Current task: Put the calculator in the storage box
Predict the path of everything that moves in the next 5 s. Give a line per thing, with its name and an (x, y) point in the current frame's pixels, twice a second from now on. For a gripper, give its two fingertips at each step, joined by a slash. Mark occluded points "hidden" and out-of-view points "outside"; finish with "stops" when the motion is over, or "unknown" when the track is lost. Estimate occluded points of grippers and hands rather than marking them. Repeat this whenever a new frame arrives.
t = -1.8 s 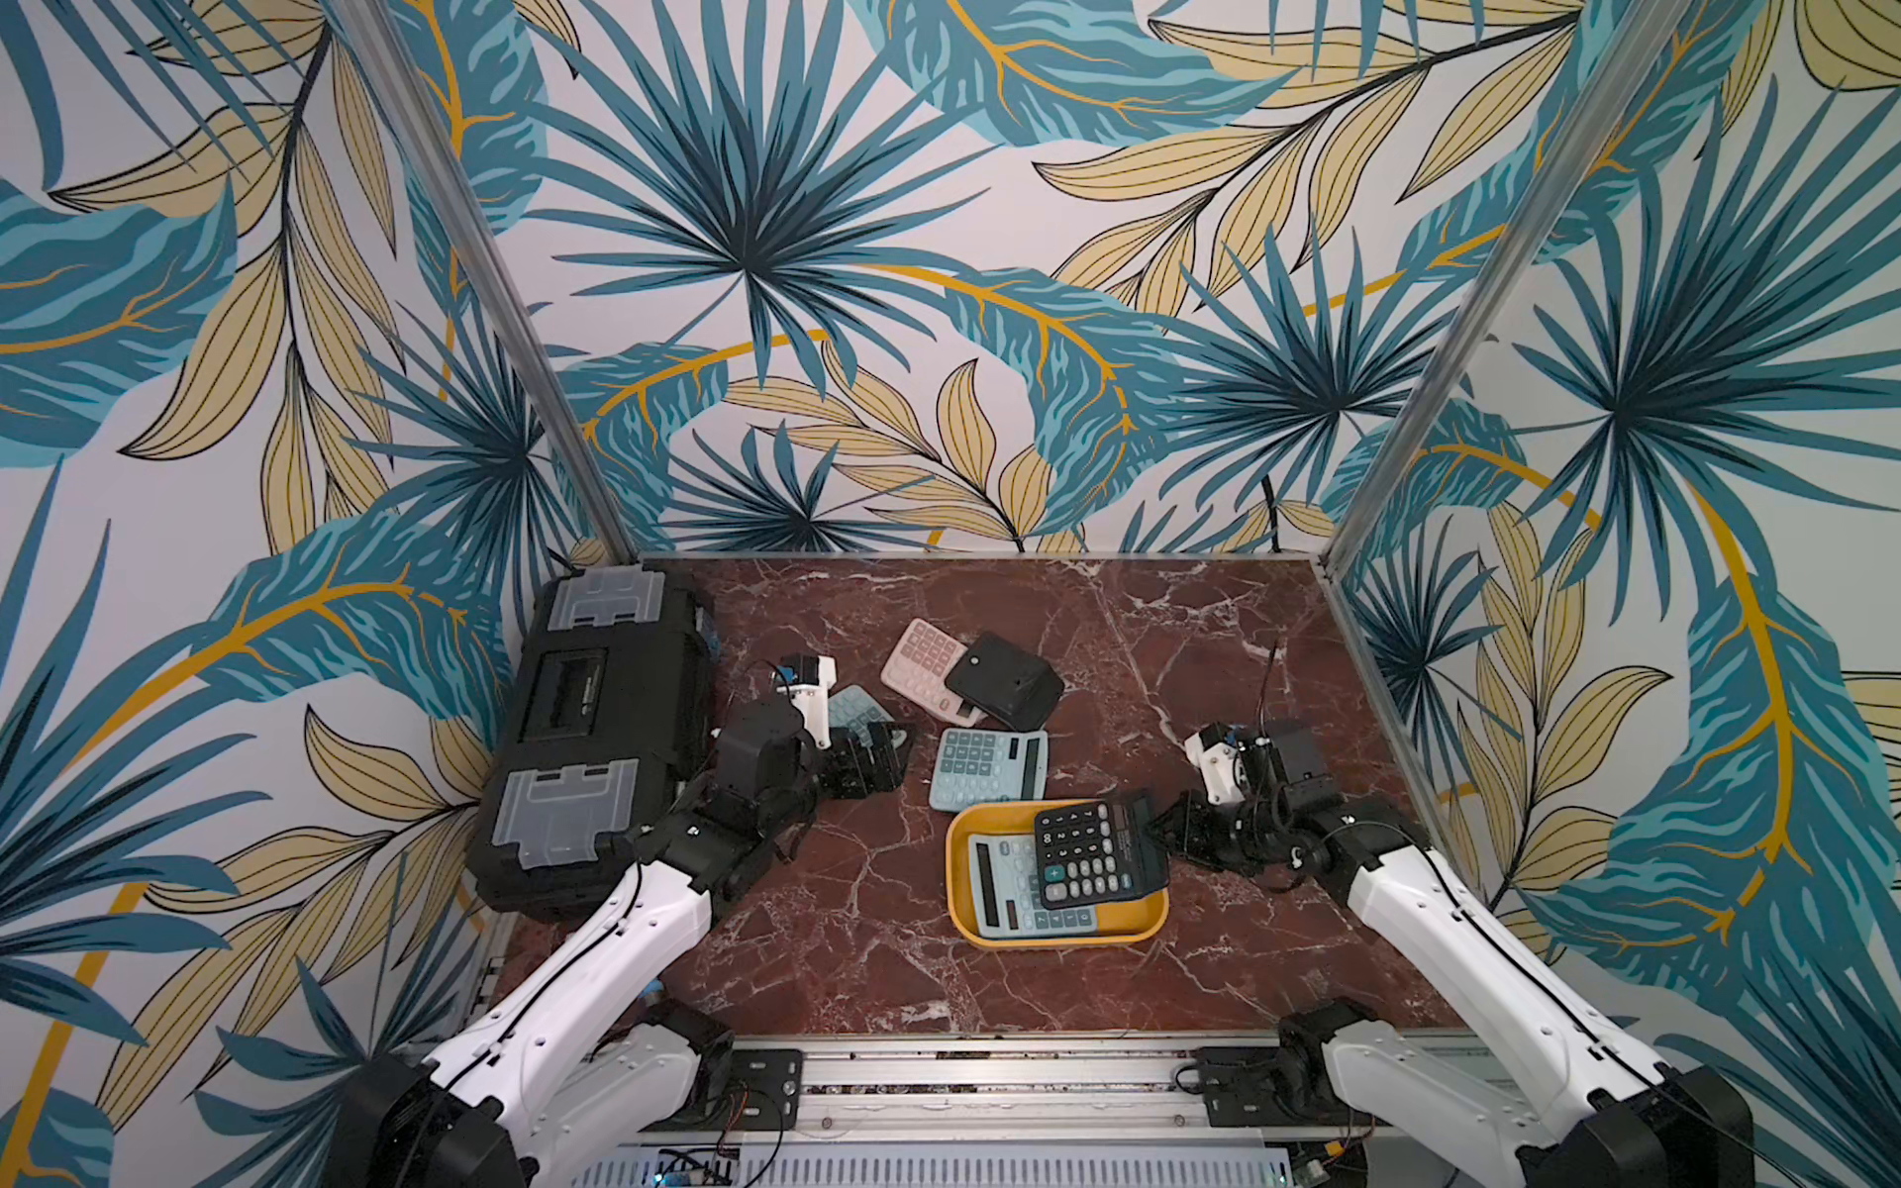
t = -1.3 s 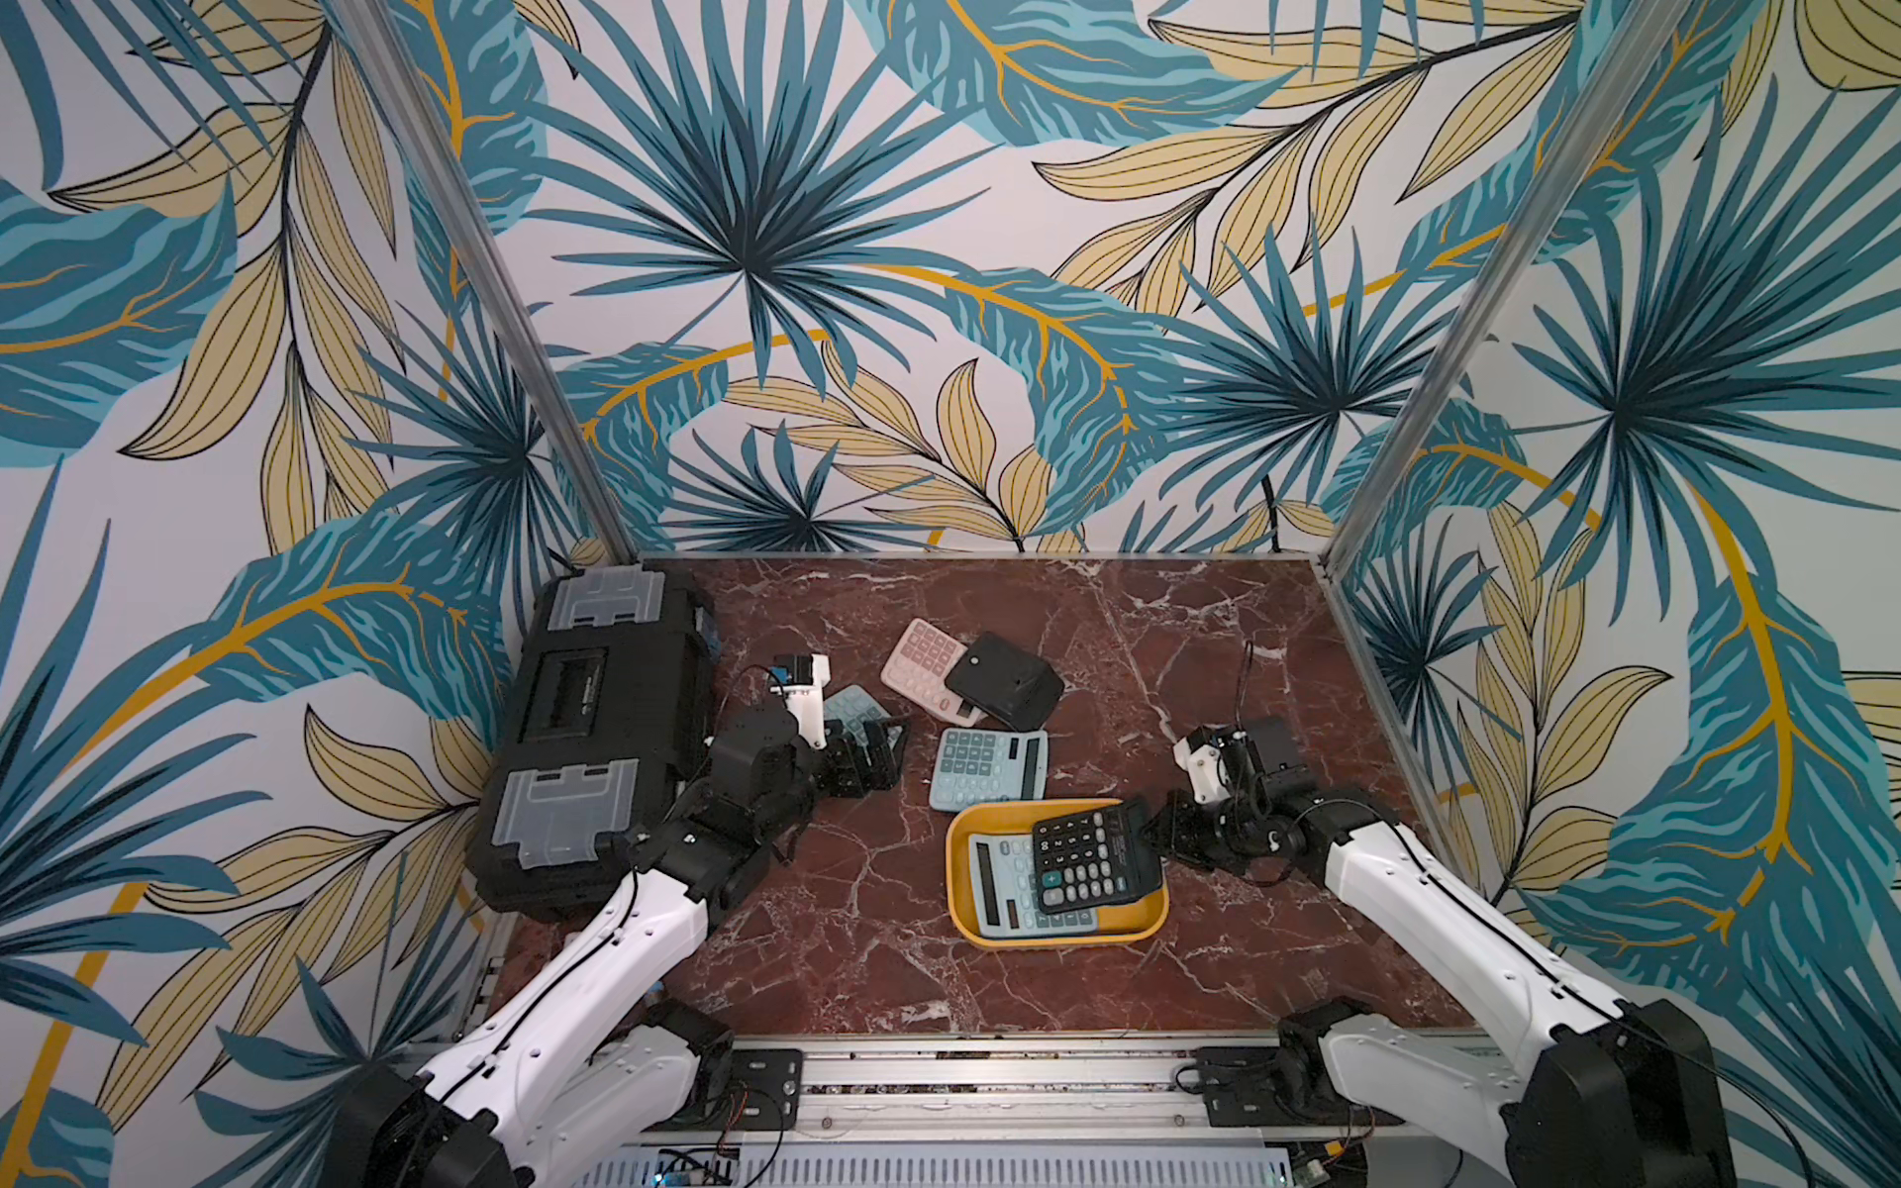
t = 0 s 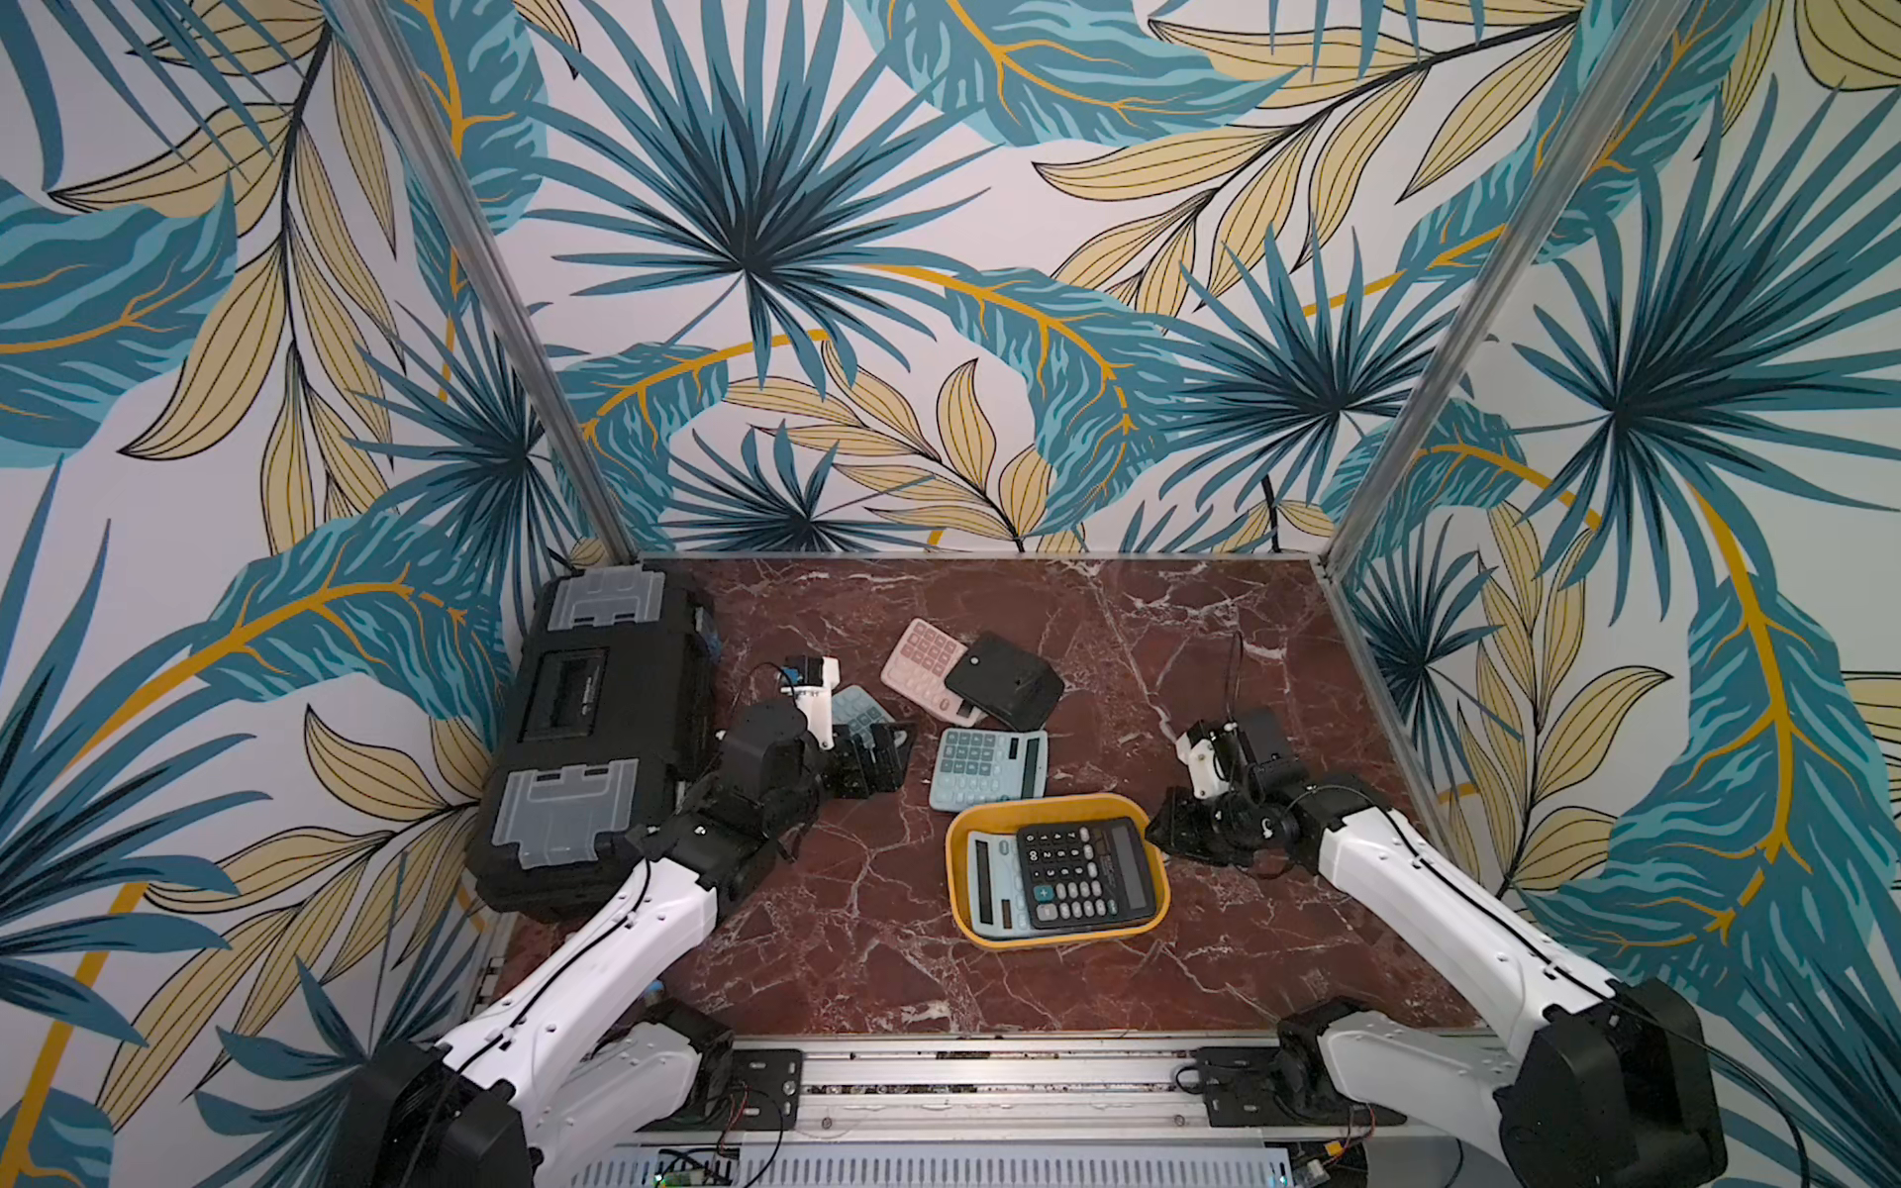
light blue calculator: (847, 734) (847, 734) (847, 734) (847, 734) (848, 730) (852, 726) (859, 722) (859, 719) (884, 720) (946, 731) (1006, 746)
robot's left gripper: (849, 730)/(915, 729) (839, 733)/(907, 730) (804, 747)/(877, 735) (766, 785)/(838, 757) (807, 778)/(842, 752) (801, 772)/(836, 739) (826, 755)/(836, 743) (826, 746)/(831, 740) (823, 733)/(829, 728) (905, 757)/(911, 754) (953, 757)/(958, 755)
robot's right gripper: (1147, 834)/(1164, 839) (1143, 827)/(1186, 836) (1126, 811)/(1193, 824) (1103, 812)/(1153, 821) (1108, 822)/(1157, 829) (1109, 825)/(1159, 832) (1109, 828)/(1160, 836) (1110, 829)/(1161, 837) (1113, 825)/(1165, 837) (1122, 791)/(1176, 810) (1117, 762)/(1148, 774)

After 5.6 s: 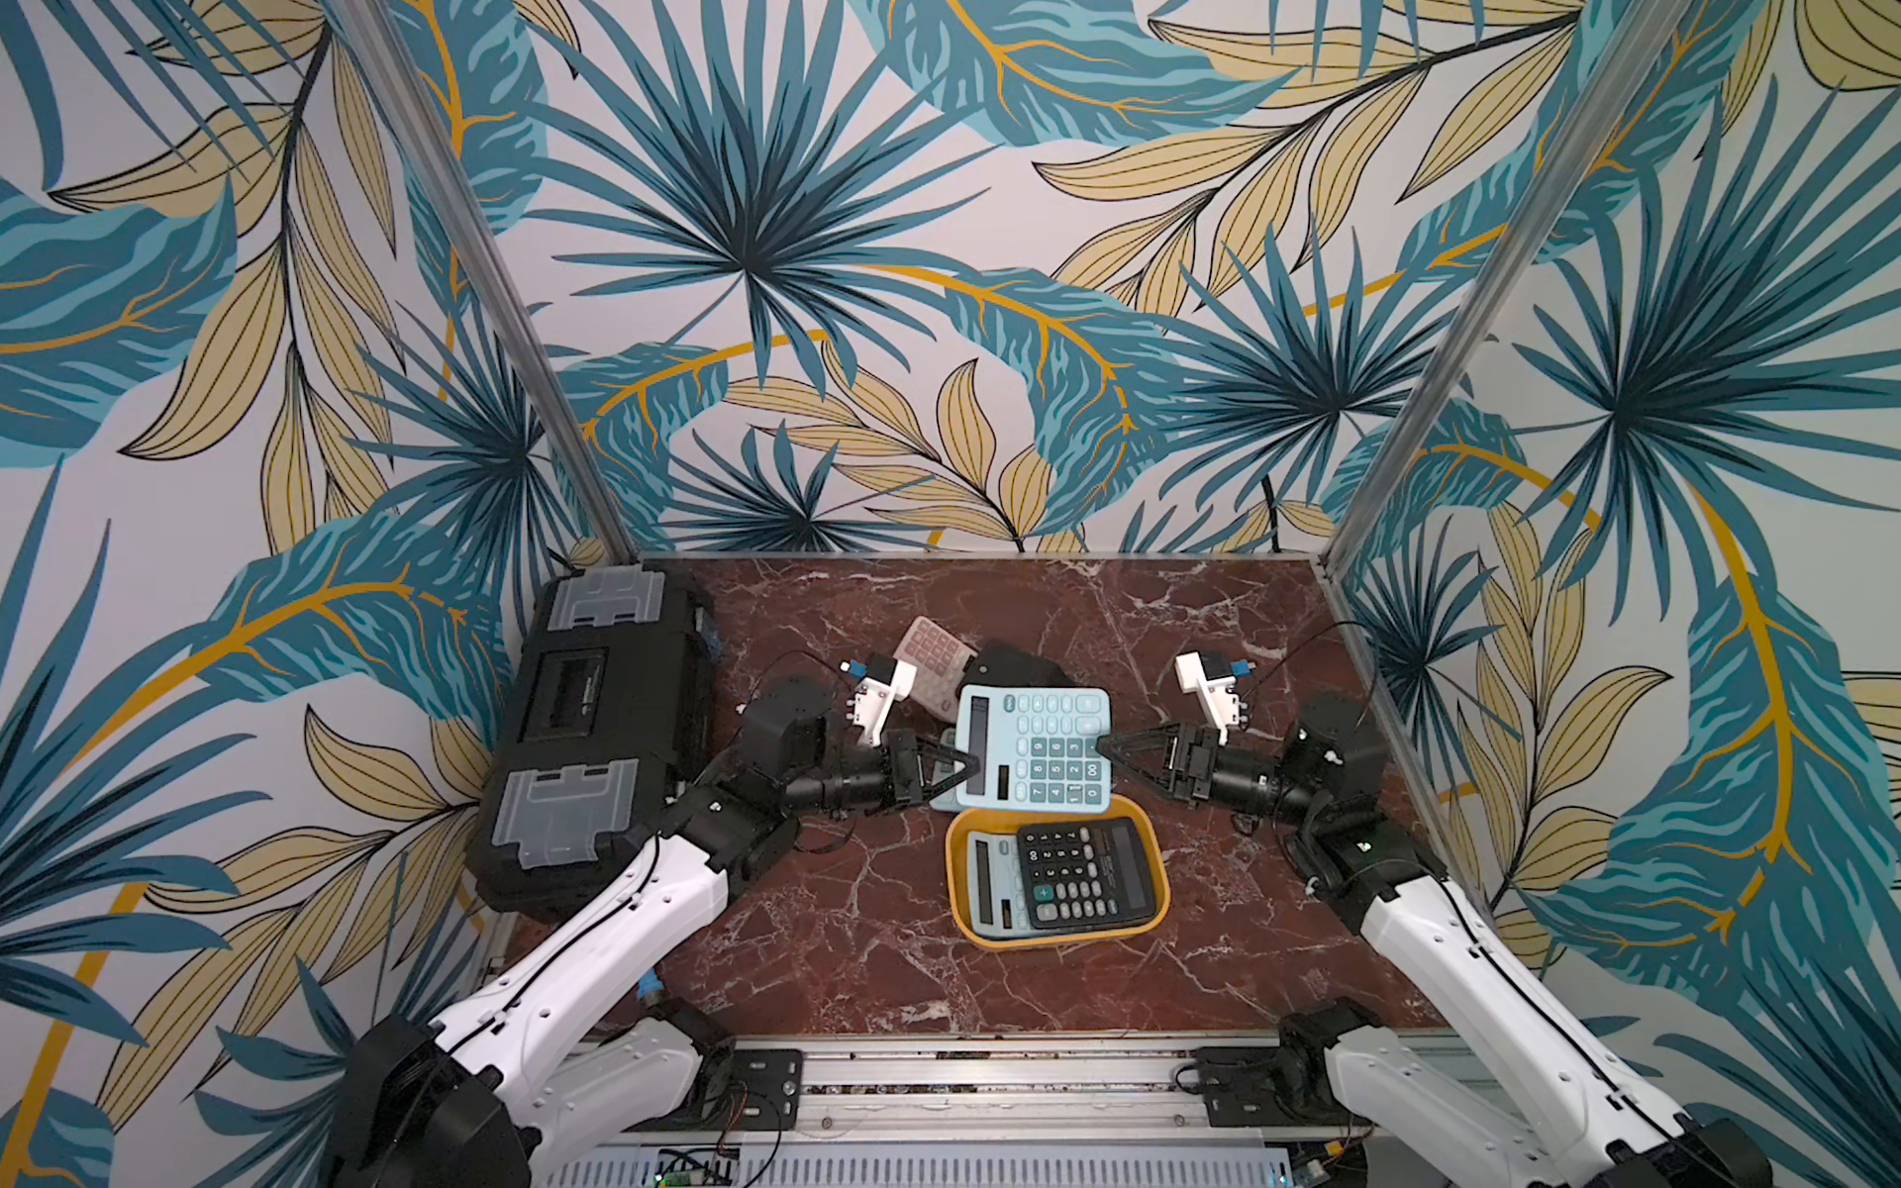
light blue calculator: (1031, 748) (1053, 763) (1060, 763) (1066, 784) (1066, 827) (1060, 856) (1043, 864) (1028, 860) stops
robot's left gripper: (974, 767)/(978, 766) (996, 781)/(1000, 780) (999, 781)/(1007, 779) (965, 786)/(1012, 778) (871, 775)/(935, 768) stops
robot's right gripper: (1099, 740)/(1103, 750) (1097, 740)/(1098, 747) (1097, 745)/(1098, 748) (1102, 764)/(1104, 766) (1106, 792)/(1109, 794) (1085, 841)/(1089, 844) (1063, 841)/(1068, 845) (1053, 834)/(1058, 837) (1045, 837)/(1065, 847) stops

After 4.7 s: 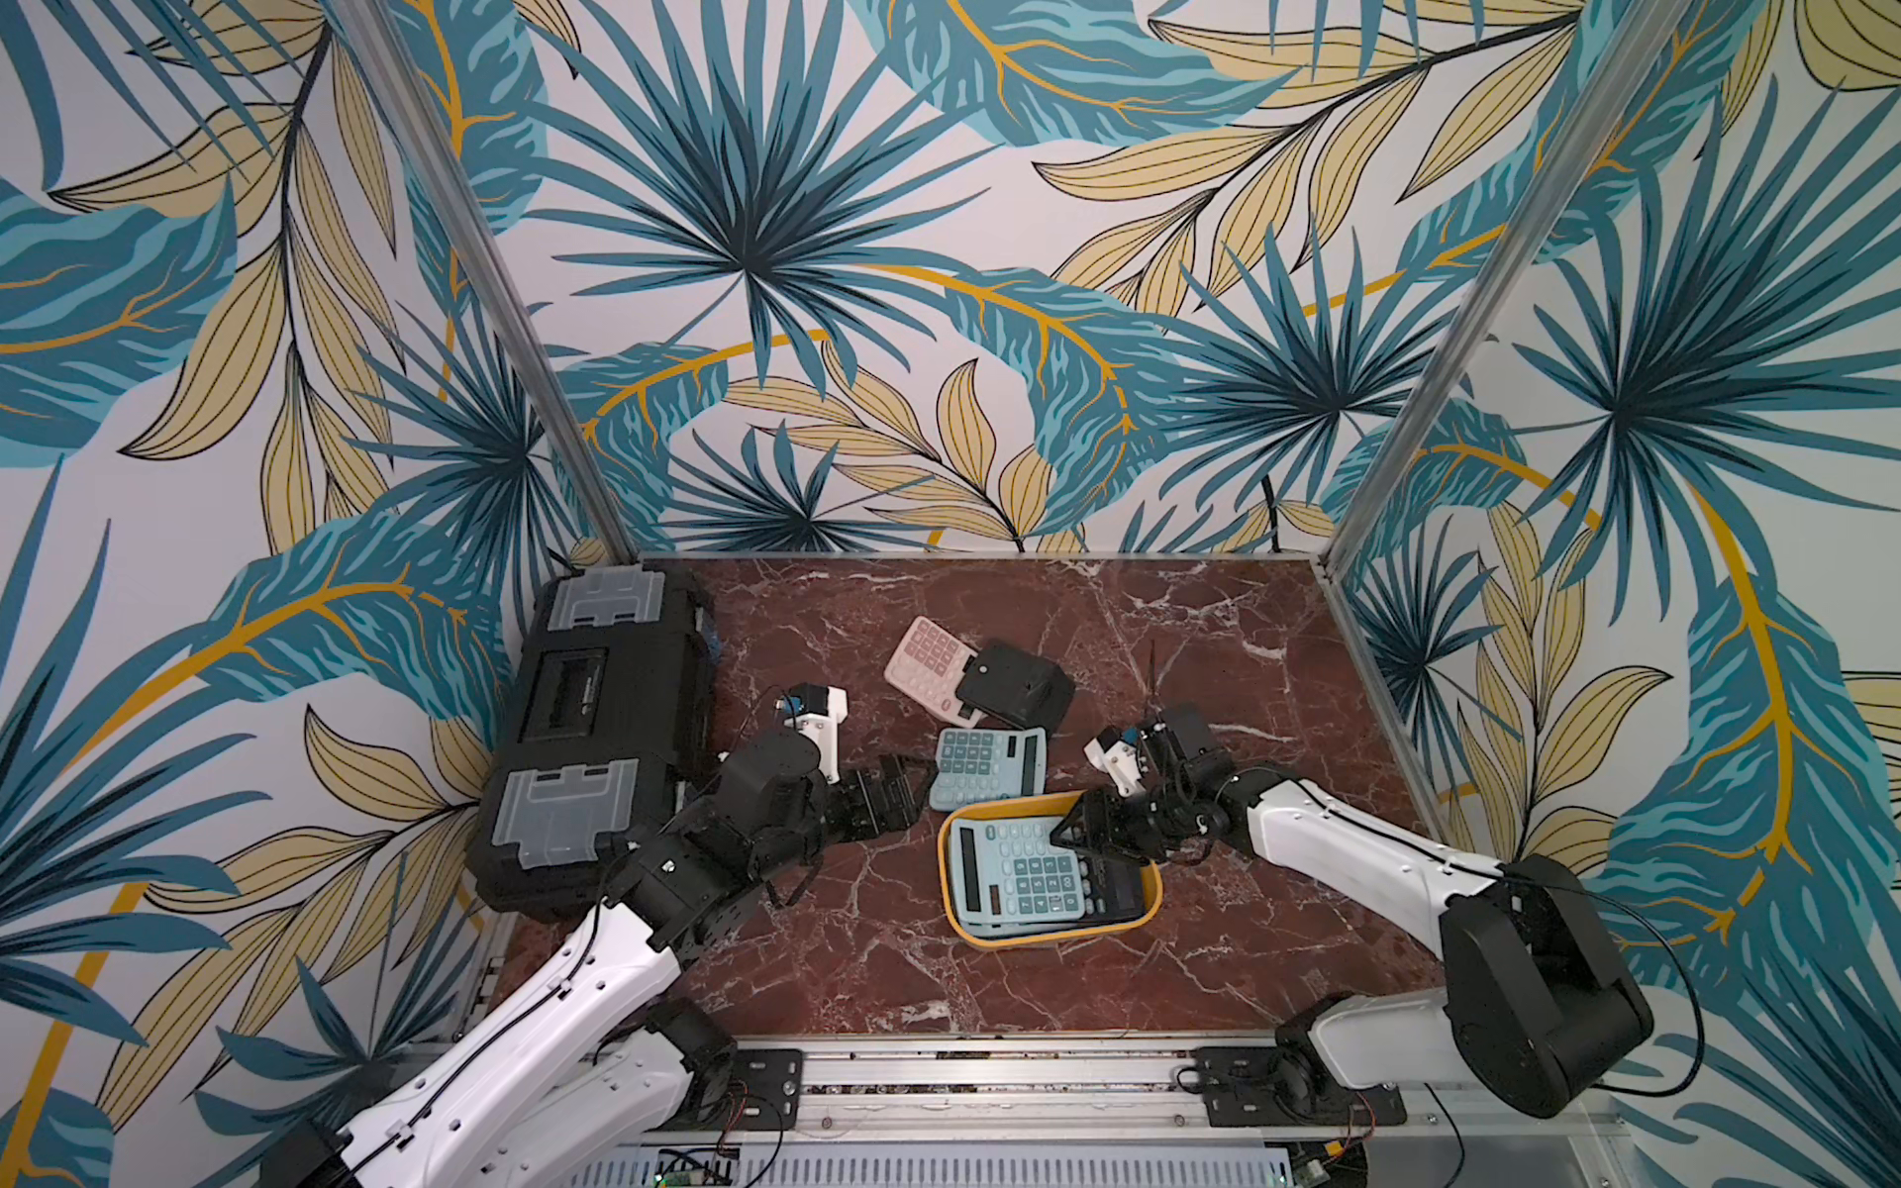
pink calculator: (945, 671) (945, 671) (945, 671) (945, 671) (945, 671) (945, 671) (944, 667) (942, 661) (924, 635) (958, 668) (999, 715)
robot's left gripper: (870, 781)/(936, 769) (871, 782)/(937, 770) (866, 801)/(932, 789) (833, 808)/(903, 787) (853, 745)/(919, 728) (879, 708)/(919, 691) (910, 676)/(921, 669) (909, 670)/(916, 666) (876, 646)/(884, 642) (926, 694)/(933, 689) (957, 747)/(962, 743)
robot's right gripper: (1051, 840)/(1076, 848) (1050, 837)/(1075, 844) (1067, 825)/(1114, 833) (1098, 818)/(1152, 832) (1095, 822)/(1150, 838) (1102, 826)/(1158, 840) (1102, 826)/(1157, 840) (1100, 827)/(1156, 842) (1100, 826)/(1157, 842) (1113, 800)/(1169, 814) (1111, 756)/(1140, 768)

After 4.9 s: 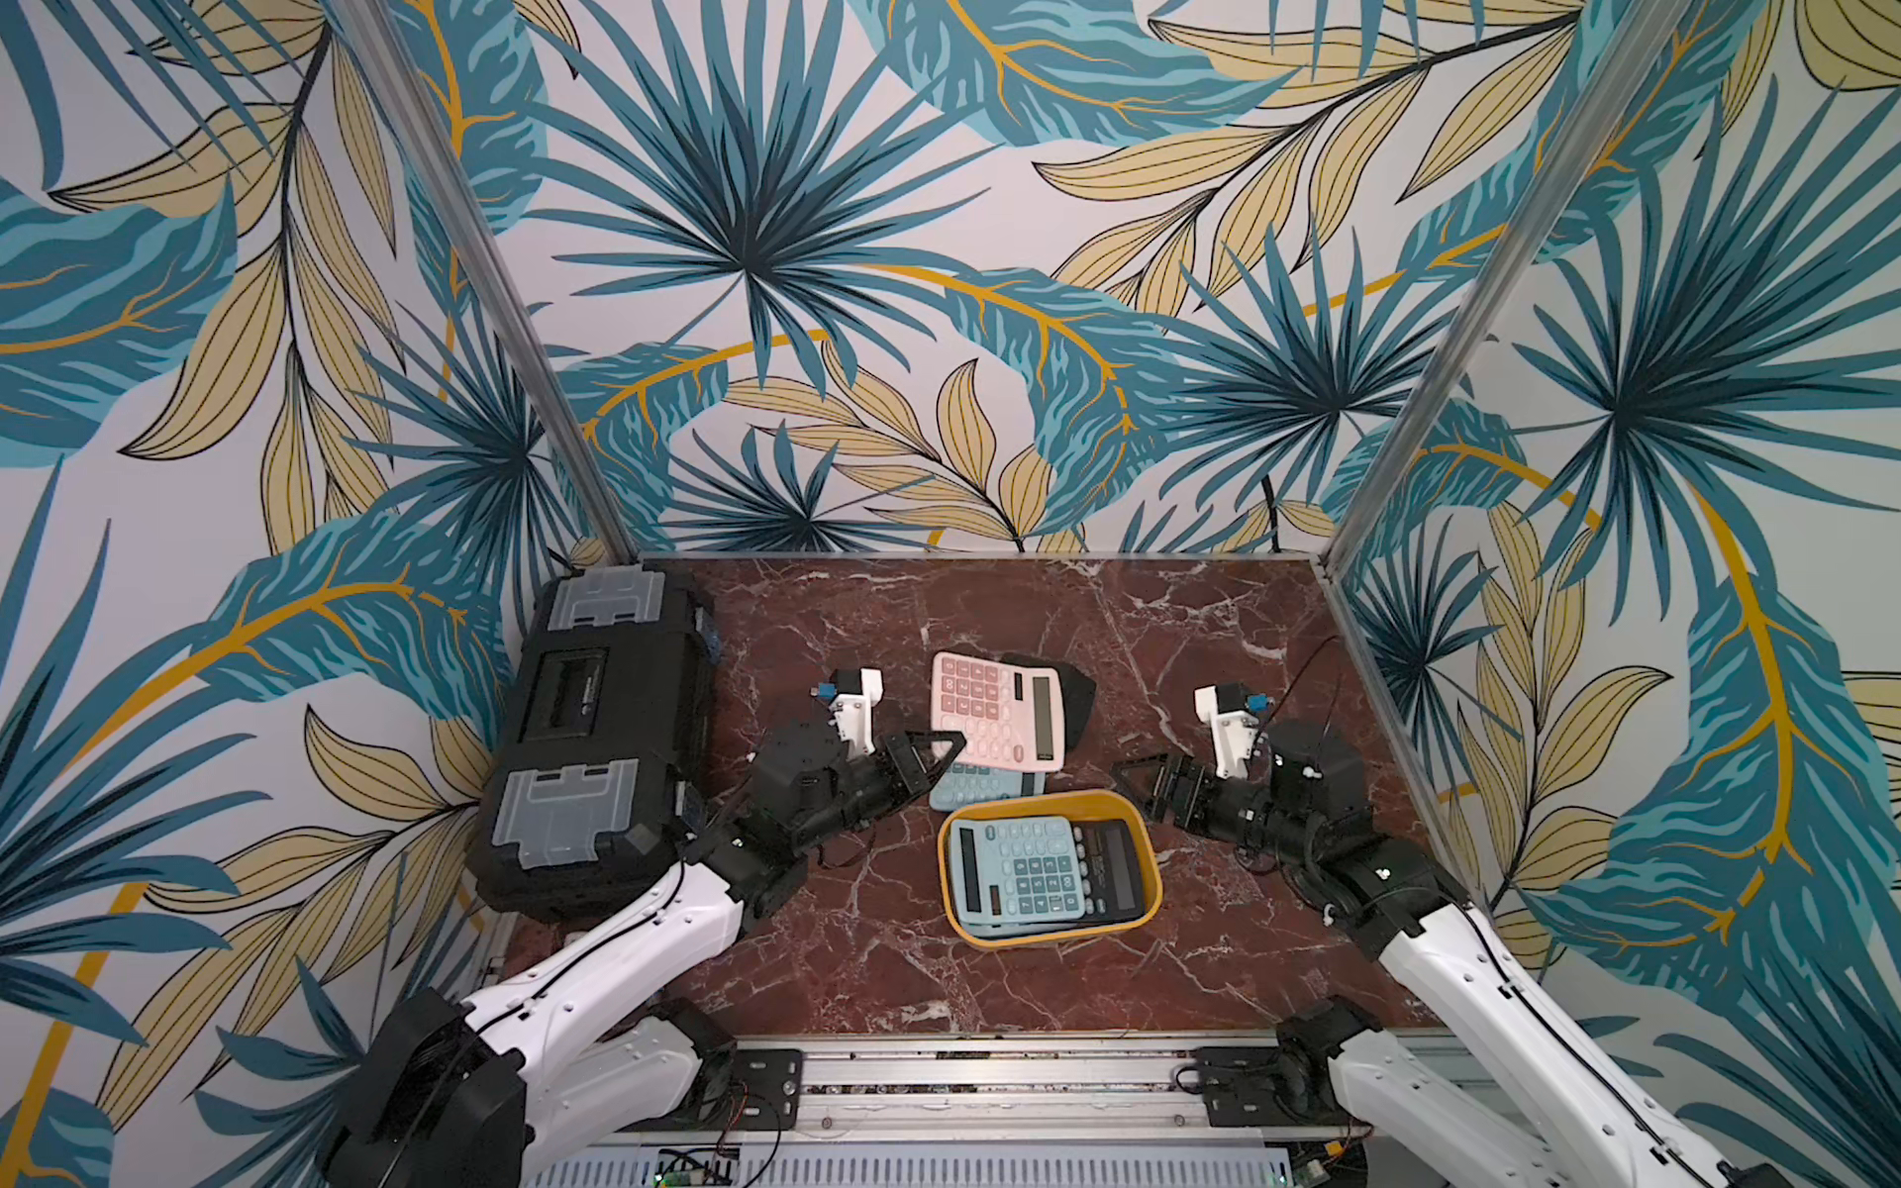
pink calculator: (998, 713) (1007, 723) (1019, 732) (1025, 740) (1031, 748) (1046, 800) (1063, 842) (1071, 857) stops
robot's left gripper: (956, 743)/(962, 739) (965, 759)/(970, 755) (978, 767)/(982, 764) (984, 771)/(988, 766) (976, 775)/(995, 759) (908, 803)/(957, 780) (890, 811)/(949, 792) (905, 815)/(965, 797) stops
robot's right gripper: (1111, 767)/(1145, 779) (1093, 732)/(1107, 747) (1083, 728)/(1087, 737) (1080, 729)/(1083, 735) (1085, 742)/(1087, 744) (1097, 786)/(1099, 788) (1114, 827)/(1118, 829) (1122, 838)/(1126, 839) (1126, 841)/(1131, 843) stops

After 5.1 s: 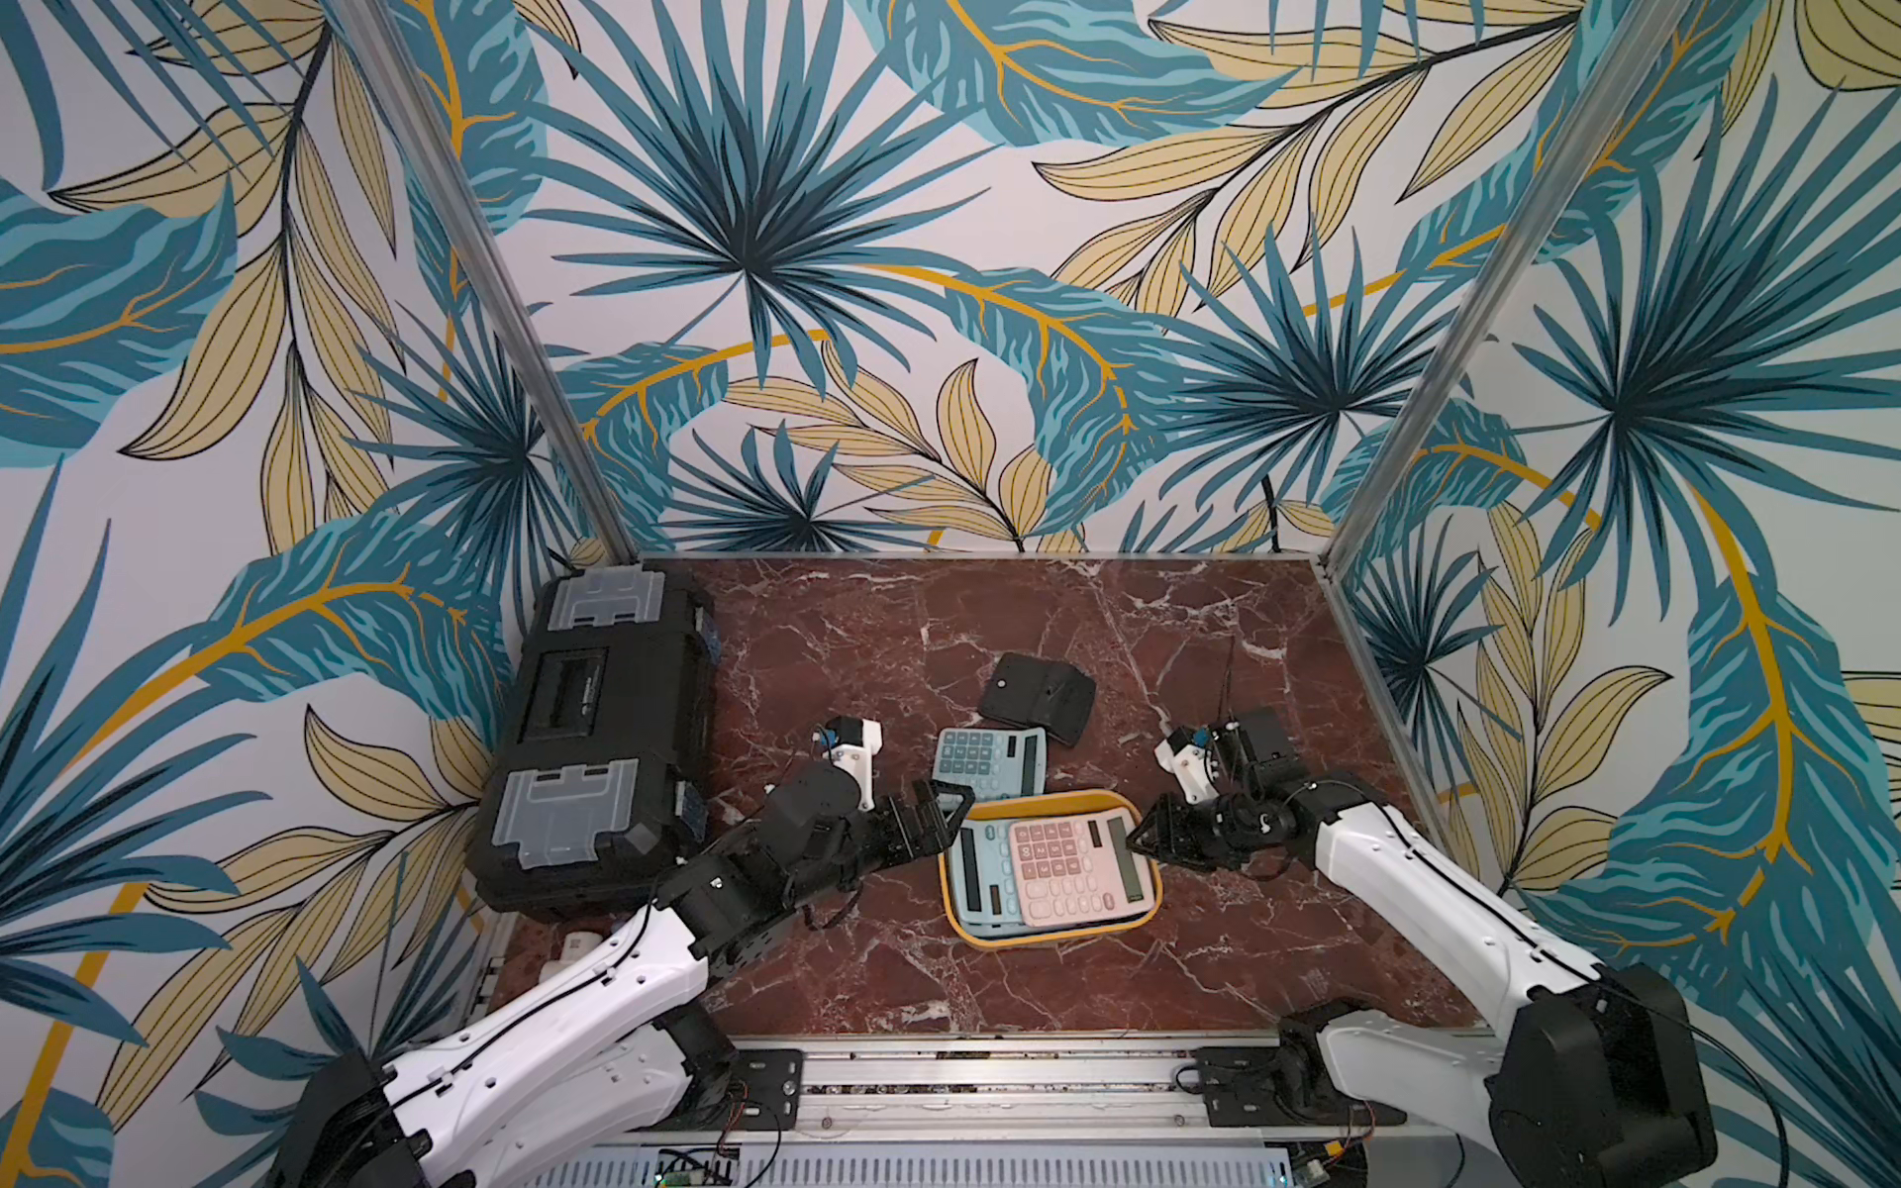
robot's left gripper: (913, 813)/(971, 795) (910, 817)/(971, 799) (889, 816)/(956, 803) (857, 803)/(924, 787) (877, 812)/(938, 793) (892, 812)/(950, 791) (906, 790)/(959, 768) (896, 783)/(950, 761) (894, 728)/(952, 711) (912, 719)/(969, 706) (943, 706)/(1001, 700)
robot's right gripper: (1127, 844)/(1144, 848) (1127, 838)/(1150, 844) (1115, 825)/(1176, 839) (1108, 795)/(1167, 809) (1063, 750)/(1111, 767) (1032, 762)/(1064, 772) (1011, 759)/(1032, 764) (993, 740)/(1007, 745) (1008, 749)/(1035, 755) (1017, 759)/(1048, 764) (1030, 778)/(1058, 781)

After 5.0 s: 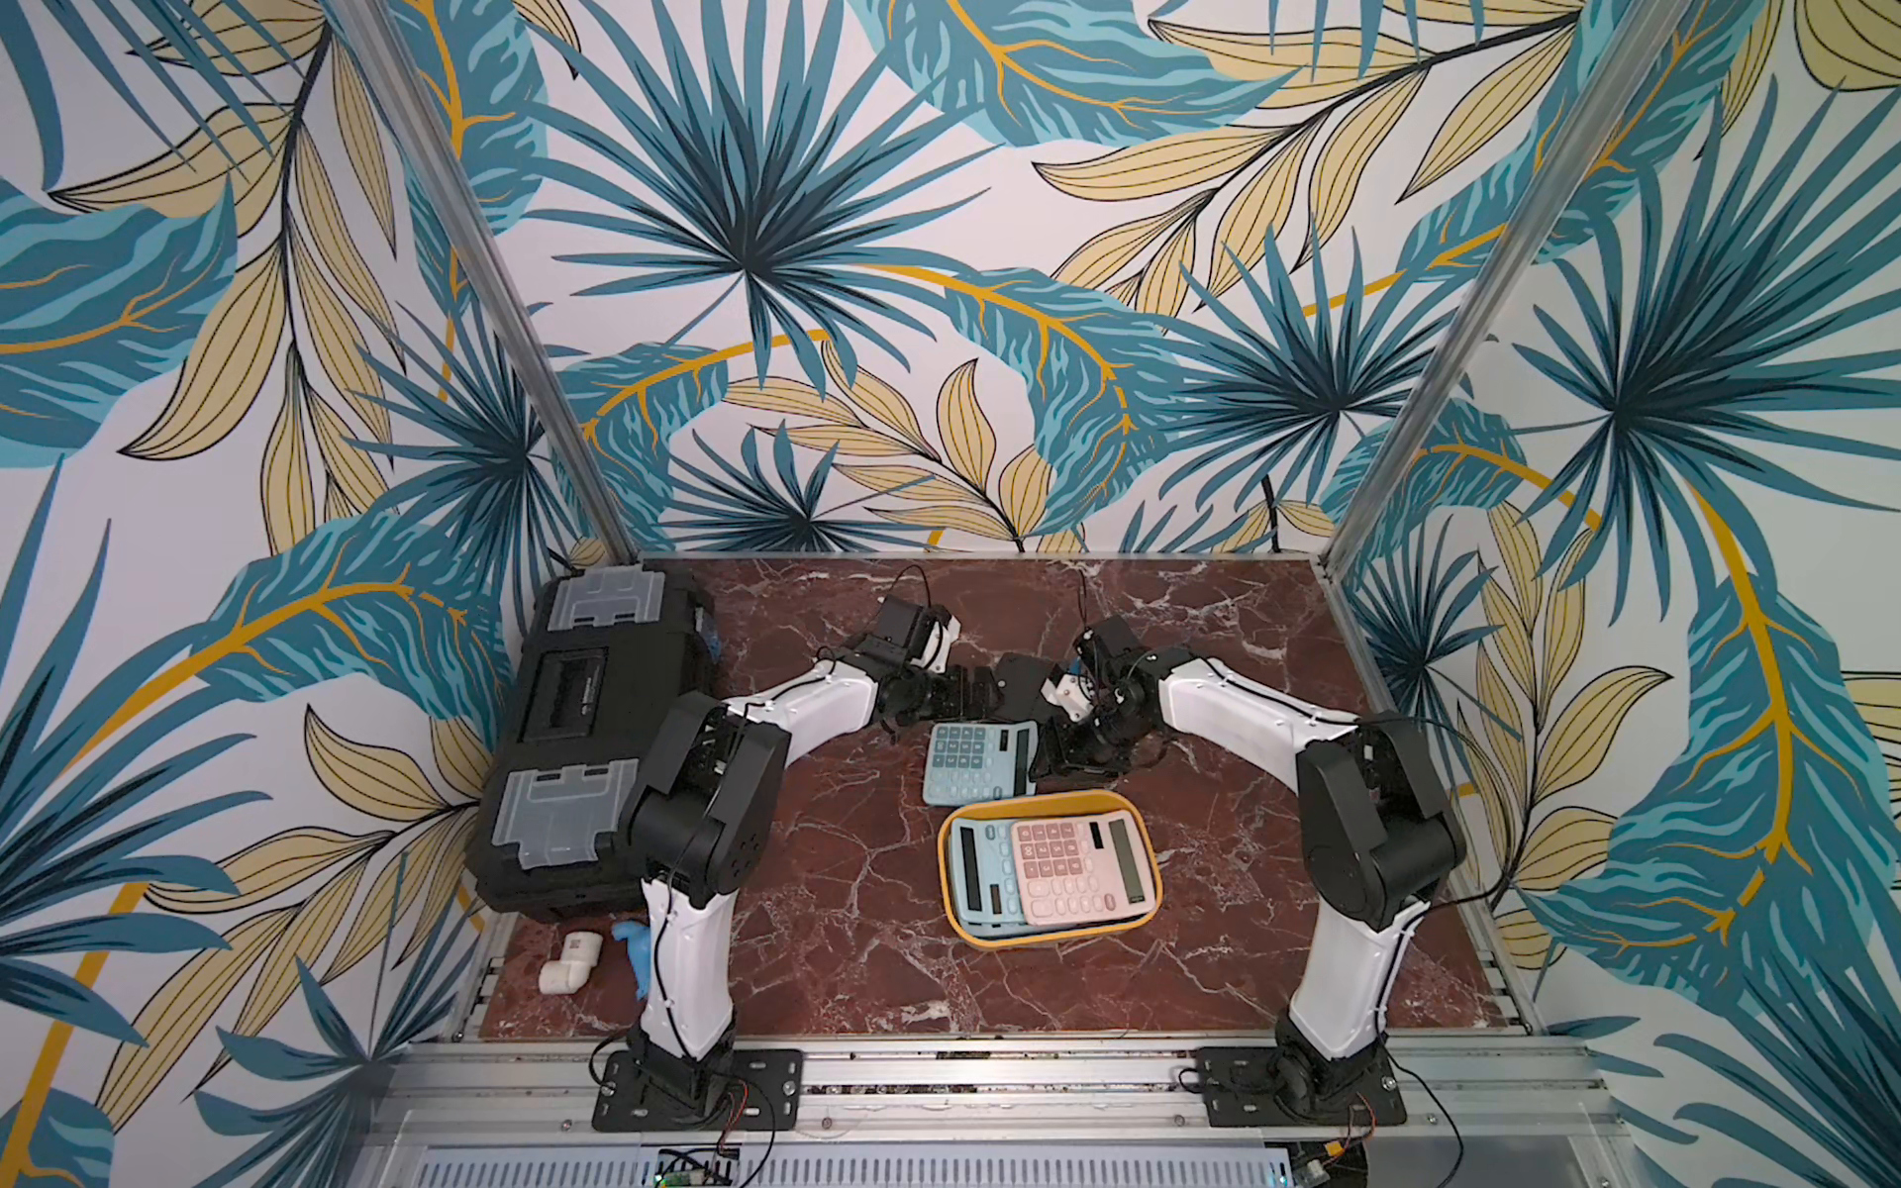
light blue calculator: (980, 763) (954, 754) (939, 758) (937, 763) (933, 763) (908, 763) (896, 780) (894, 784) (894, 783) (894, 775) (894, 753)
robot's left gripper: (943, 706)/(1001, 700) (931, 710)/(988, 705) (881, 757)/(940, 745) (866, 768)/(927, 755) (868, 751)/(929, 738) (858, 775)/(918, 760) (846, 816)/(907, 797) (829, 740)/(897, 734) (852, 729)/(902, 732) (855, 737)/(872, 735) (852, 728)/(858, 727)
robot's right gripper: (1030, 778)/(1058, 781) (998, 749)/(1012, 751) (960, 716)/(976, 719) (989, 721)/(1024, 725) (985, 768)/(1010, 770) (931, 724)/(953, 728) (887, 717)/(910, 722) (931, 700)/(959, 706) (971, 712)/(999, 719) stops

